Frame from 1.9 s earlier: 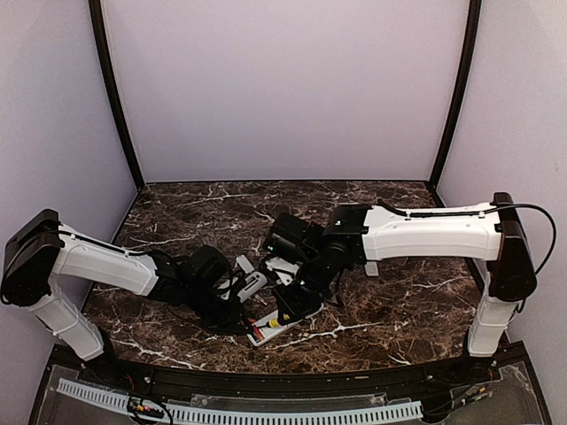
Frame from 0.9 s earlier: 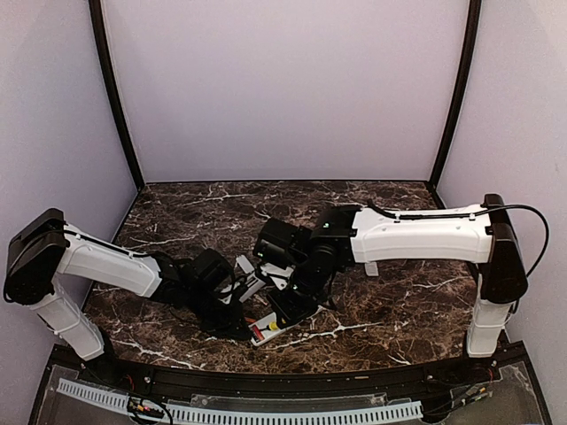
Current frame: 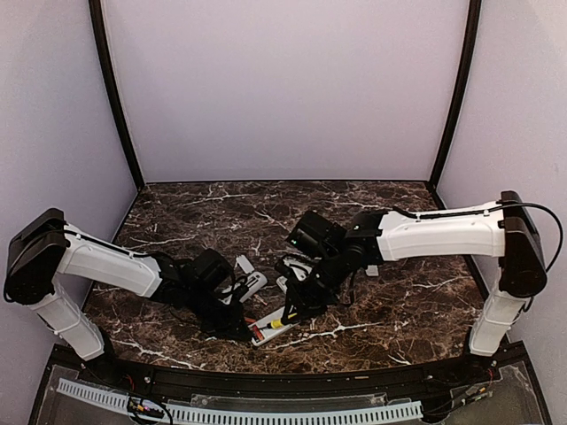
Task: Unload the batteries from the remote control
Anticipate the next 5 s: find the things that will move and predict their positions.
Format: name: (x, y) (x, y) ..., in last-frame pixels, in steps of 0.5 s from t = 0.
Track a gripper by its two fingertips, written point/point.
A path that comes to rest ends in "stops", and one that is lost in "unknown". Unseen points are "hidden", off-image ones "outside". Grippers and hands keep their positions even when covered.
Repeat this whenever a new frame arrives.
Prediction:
yellow screwdriver: (279, 322) (298, 293) (322, 311) (312, 311) (296, 301) (309, 288) (321, 279) (318, 317) (307, 332) (303, 337) (300, 338)
red battery: (258, 333) (258, 333) (258, 333) (262, 336) (269, 338) stops
black battery: (254, 335) (254, 335) (254, 335) (260, 339) (269, 342) stops
robot's left gripper: (247, 338)/(250, 337) (239, 326)/(248, 325) (244, 305)/(259, 304) (246, 308)/(261, 309) (244, 304)/(261, 304) (246, 294)/(265, 289) (248, 301)/(266, 295) (249, 306)/(265, 302) (253, 308)/(266, 305) stops
robot's right gripper: (285, 323)/(289, 322) (301, 296)/(306, 296) (327, 314)/(332, 314) (320, 321)/(326, 321) (300, 302)/(305, 301) (303, 267)/(307, 266) (325, 283)/(329, 282) (323, 323)/(327, 321) (313, 335)/(318, 333) (308, 340)/(313, 338) (306, 338)/(311, 336)

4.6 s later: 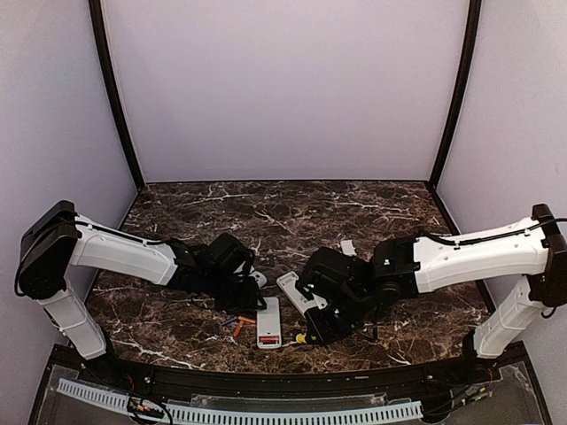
yellow screwdriver: (302, 338) (300, 338) (298, 338) (297, 337) (295, 336) (293, 336) (290, 334) (288, 336) (286, 335) (284, 334) (282, 333)
black battery: (269, 342) (269, 342) (269, 342) (269, 342) (269, 342) (267, 342) (262, 340) (260, 339) stops
robot's left gripper: (253, 309)/(265, 306) (254, 309)/(265, 306) (255, 308)/(265, 306) (255, 309)/(265, 306) (255, 309)/(265, 307) (259, 308)/(268, 306) (263, 309)/(272, 308) stops
robot's right gripper: (309, 341)/(314, 339) (306, 338)/(311, 336) (302, 339)/(308, 337) (302, 341)/(307, 339) (301, 339)/(306, 337) (298, 339)/(304, 337) (296, 337)/(302, 335) (294, 339)/(299, 336) (292, 338)/(297, 335) (292, 335)/(296, 331) (290, 335)/(294, 331)

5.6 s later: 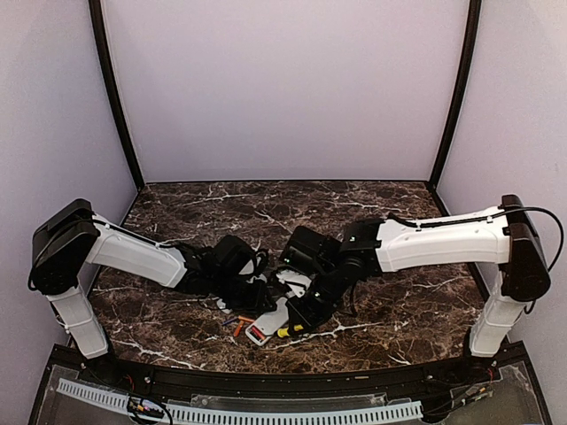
yellow screwdriver: (286, 331) (286, 329) (285, 328) (284, 325) (283, 326) (282, 330) (285, 333) (288, 340) (290, 332) (290, 320) (287, 322)
red battery: (258, 333) (256, 331) (256, 331) (255, 330) (255, 332) (254, 335) (254, 342) (256, 349) stops
robot's left gripper: (269, 309)/(276, 308) (270, 309)/(277, 309) (271, 309)/(277, 309) (270, 310)/(277, 309) (271, 309)/(277, 309) (271, 310)/(277, 309) (271, 310)/(277, 309) (270, 310)/(277, 309) (267, 299)/(276, 299) (239, 303)/(250, 301) (240, 329)/(247, 328)
robot's right gripper: (293, 332)/(297, 330) (292, 330)/(296, 329) (293, 331)/(297, 331) (290, 325)/(294, 326) (288, 327)/(291, 327) (288, 333)/(292, 333) (290, 336)/(294, 336) (293, 343)/(297, 343) (296, 334)/(300, 333) (301, 318)/(305, 317) (293, 326)/(296, 325)

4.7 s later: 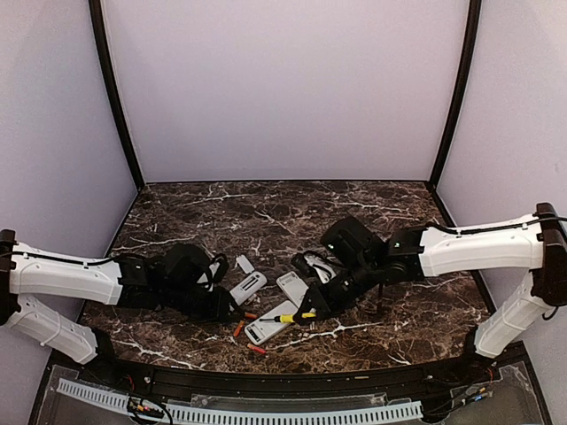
yellow screwdriver: (290, 318) (285, 325) (285, 329) (284, 330) (283, 330) (282, 331) (281, 331) (279, 328) (277, 323) (291, 307) (326, 267)
black battery: (253, 334) (253, 334) (253, 335) (253, 335) (253, 335) (252, 334) (251, 333) (249, 333) (244, 335) (241, 339) (241, 339)
robot's left gripper: (235, 317)/(244, 315) (240, 332)/(247, 330) (243, 335)/(250, 333) (246, 338)/(250, 337) (248, 338)/(250, 338) (244, 336)/(247, 335) (216, 302)/(228, 299) (200, 287)/(220, 284) (191, 278)/(211, 273) (180, 259)/(202, 254) (135, 220)/(160, 209)
robot's right gripper: (297, 320)/(301, 319) (292, 327)/(295, 326) (291, 331)/(295, 330) (289, 332)/(293, 331) (288, 334)/(292, 333) (288, 334)/(292, 333) (288, 333)/(291, 333) (287, 328)/(291, 329) (284, 324)/(288, 325) (289, 312)/(293, 312) (334, 263)/(338, 264)

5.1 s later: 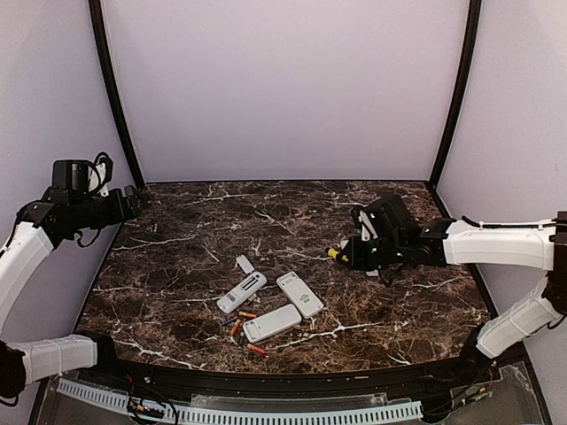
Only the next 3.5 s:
yellow screwdriver: (337, 255) (338, 267) (335, 278) stops
robot's left gripper: (120, 210)/(147, 201) (119, 212)/(145, 203) (121, 213)/(147, 203) (122, 213)/(148, 200) (121, 229)/(144, 212) (108, 221)/(134, 210) (124, 220)/(152, 215) (125, 218)/(155, 215)
robot's right gripper: (339, 258)/(343, 258) (339, 270)/(343, 270) (333, 269)/(345, 272) (333, 261)/(360, 266) (376, 221)/(403, 228) (427, 212)/(456, 218) (429, 208)/(459, 212) (422, 215)/(452, 216)

